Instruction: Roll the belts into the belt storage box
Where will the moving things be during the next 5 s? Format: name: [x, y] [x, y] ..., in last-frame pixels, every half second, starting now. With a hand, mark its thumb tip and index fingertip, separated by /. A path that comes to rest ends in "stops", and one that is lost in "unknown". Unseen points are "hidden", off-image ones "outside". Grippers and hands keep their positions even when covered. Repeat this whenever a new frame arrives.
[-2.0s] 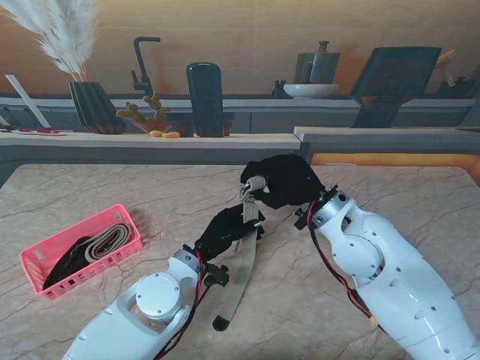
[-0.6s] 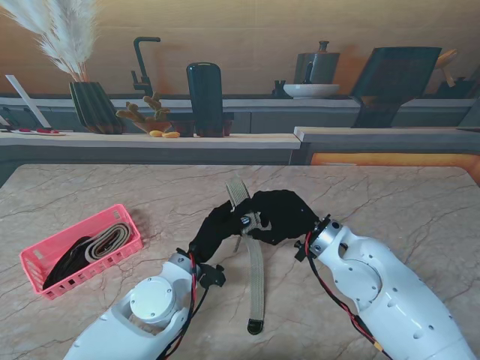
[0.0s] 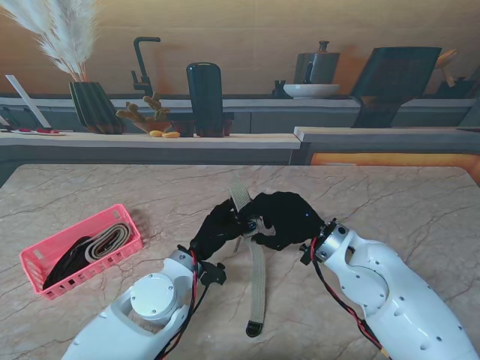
grey woven belt: [250, 235] [251, 234] [252, 236] [251, 239] [252, 240] [252, 233] [257, 221] [262, 210] [262, 208] [257, 217] [251, 220]
left hand: [254, 224]/[246, 205] [257, 226]/[251, 209] [262, 232]/[259, 213] [261, 236]/[259, 218] [260, 240]/[259, 220] [259, 232]/[259, 212] [261, 226]/[263, 209] [265, 231]/[269, 220] [266, 232]/[272, 225] [267, 231]/[270, 226] [259, 228]/[260, 220]
right hand: [253, 238]/[239, 218] [256, 233]/[240, 203] [260, 227]/[241, 193] [257, 226]/[241, 206] [260, 228]/[244, 209] [261, 220]/[248, 206] [267, 204]/[255, 198] [272, 188]/[260, 186] [268, 184]/[257, 182] [257, 197]/[246, 194] [253, 210]/[241, 202]

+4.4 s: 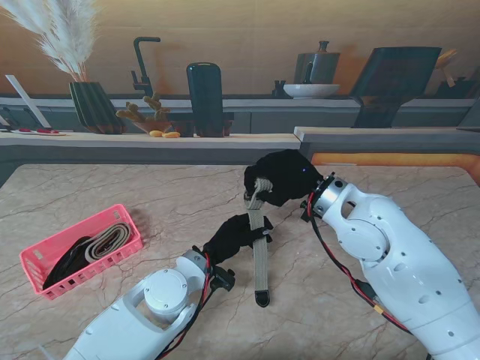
grey woven belt: [258, 216] [252, 220] [245, 224] [239, 227] [236, 224] [234, 223] [236, 221] [240, 215] [249, 220] [256, 225] [258, 226]
left hand: [268, 232]/[271, 227] [260, 229]/[261, 221] [253, 226]/[251, 215] [246, 223]/[241, 210] [247, 224]/[242, 209] [247, 225]/[244, 212] [250, 224]/[248, 212] [258, 221]/[254, 209] [263, 232]/[258, 214] [267, 243]/[260, 220] [268, 243]/[261, 222]
right hand: [257, 195]/[247, 193] [254, 208]/[242, 201] [250, 221]/[237, 209] [247, 234]/[232, 216] [245, 242]/[231, 212] [245, 251]/[232, 211] [248, 253]/[239, 204] [259, 243]/[240, 206] [277, 235]/[259, 192] [275, 234]/[252, 192] [267, 234]/[249, 207]

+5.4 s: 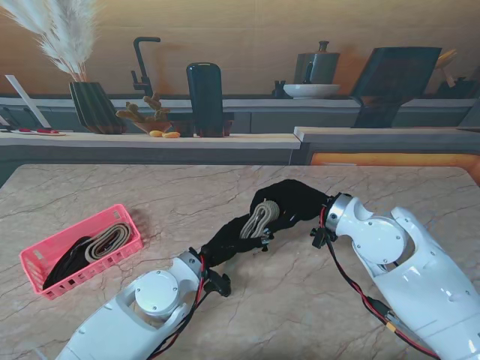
grey woven belt: [259, 223] [264, 214] [266, 201] [260, 196] [254, 199] [247, 204] [241, 206] stops
left hand: [269, 240]/[262, 220] [258, 227]/[259, 205] [261, 233]/[267, 213] [262, 231]/[269, 219] [256, 224]/[260, 213] [248, 216]/[249, 204] [240, 210]/[241, 198] [232, 205]/[237, 194] [237, 207]/[240, 188] [243, 214]/[238, 184] [248, 214]/[244, 183]
right hand: [266, 230]/[252, 210] [275, 215]/[261, 198] [275, 202]/[264, 184] [266, 196]/[257, 176] [259, 204]/[250, 183] [253, 215]/[243, 194] [249, 222]/[236, 202] [248, 224]/[230, 204] [245, 229]/[229, 208] [246, 237]/[229, 213] [248, 241]/[233, 212]

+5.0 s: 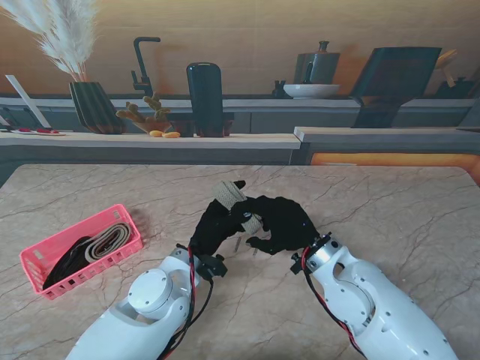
grey woven belt: [238, 206] [238, 203] [237, 206] [211, 194] [146, 210] [91, 239] [75, 245] [70, 250] [70, 254] stops
left hand: [248, 214]/[244, 183] [249, 211]/[243, 180] [251, 213]/[241, 183] [225, 204]/[223, 181] [157, 223]/[155, 192] [100, 250]/[97, 219] [82, 255]/[76, 225] [76, 260]/[70, 231] [75, 264]/[69, 236] [78, 265]/[71, 236] [80, 265]/[72, 236]
right hand: [248, 241]/[233, 212] [248, 243]/[235, 205] [251, 236]/[240, 185] [259, 235]/[252, 188] [263, 234]/[256, 191] [261, 236]/[254, 194] [260, 237]/[253, 197] [259, 237]/[253, 198] [259, 236]/[253, 198] [262, 234]/[255, 197] [263, 233]/[256, 198]

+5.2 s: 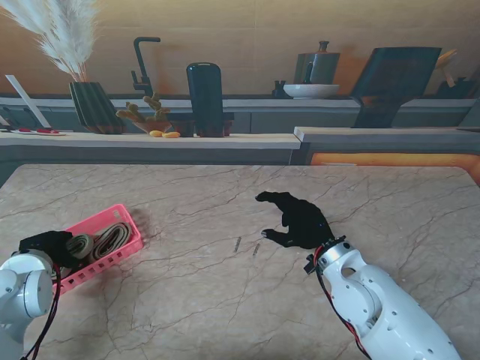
left hand: [81, 265]/[73, 236] [88, 261]/[75, 234] [95, 256]/[77, 232] [99, 258]/[81, 231] [103, 259]/[86, 229] [100, 256]/[82, 227] [118, 234]/[103, 212] [149, 221]/[151, 206] [185, 217]/[185, 205] [191, 230]/[193, 200] [182, 229]/[183, 199]
right hand: [263, 233]/[257, 198] [263, 233]/[257, 198] [263, 232]/[257, 197] [262, 232]/[257, 197] [262, 231]/[257, 196] [262, 231]/[257, 196] [262, 231]/[257, 197] [268, 232]/[265, 213] [273, 232]/[273, 225] [269, 248]/[269, 211] [271, 246]/[272, 207]

